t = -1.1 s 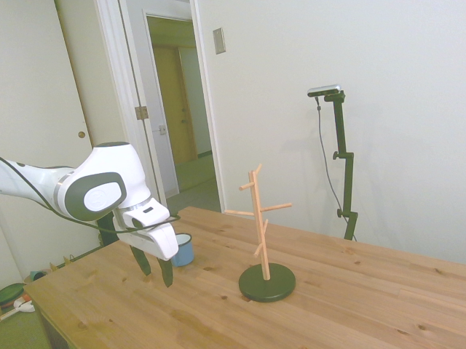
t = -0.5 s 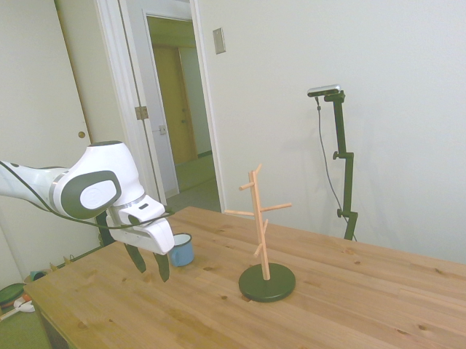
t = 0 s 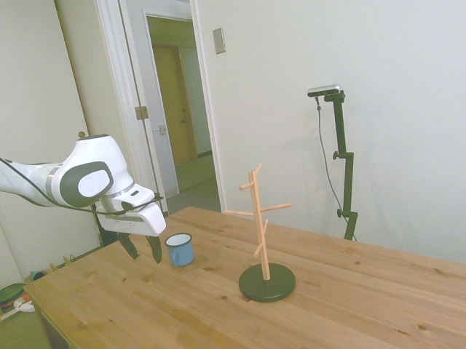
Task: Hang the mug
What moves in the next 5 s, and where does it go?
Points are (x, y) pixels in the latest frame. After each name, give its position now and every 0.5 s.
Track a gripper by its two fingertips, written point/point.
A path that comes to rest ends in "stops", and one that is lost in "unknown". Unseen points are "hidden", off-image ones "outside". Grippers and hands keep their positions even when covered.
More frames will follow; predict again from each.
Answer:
blue mug: (180, 250) (180, 250) (180, 250) (180, 250) (180, 250) (180, 251) (180, 252) (180, 253) (180, 241) (183, 210) (198, 200)
gripper: (158, 257)/(137, 254) (157, 241)/(135, 242) (163, 233)/(142, 236) (169, 235)/(149, 237) (171, 241)/(151, 244) (174, 247)/(155, 249) (172, 247)/(162, 248) (170, 246)/(169, 246) (171, 229)/(171, 229) (171, 200)/(170, 200) (187, 191)/(187, 191)

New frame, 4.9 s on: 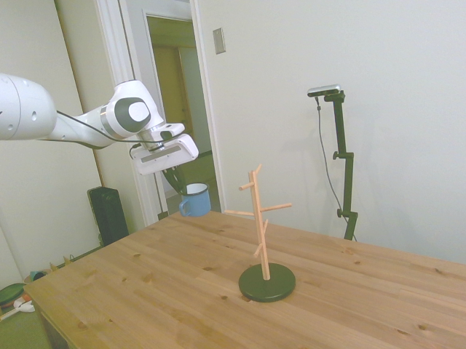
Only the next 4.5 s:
blue mug: (196, 200) (206, 199) (217, 199) (227, 198) (234, 198) (239, 199) (243, 202) (240, 214) (237, 226) (236, 233)
gripper: (184, 192)/(184, 192) (200, 191)/(200, 191) (207, 191)/(206, 191) (217, 189)/(217, 189) (222, 190)/(222, 190) (227, 191)/(227, 191) (231, 191)/(230, 191) (235, 195)/(235, 195) (236, 196)/(235, 196) (238, 192)/(225, 194)

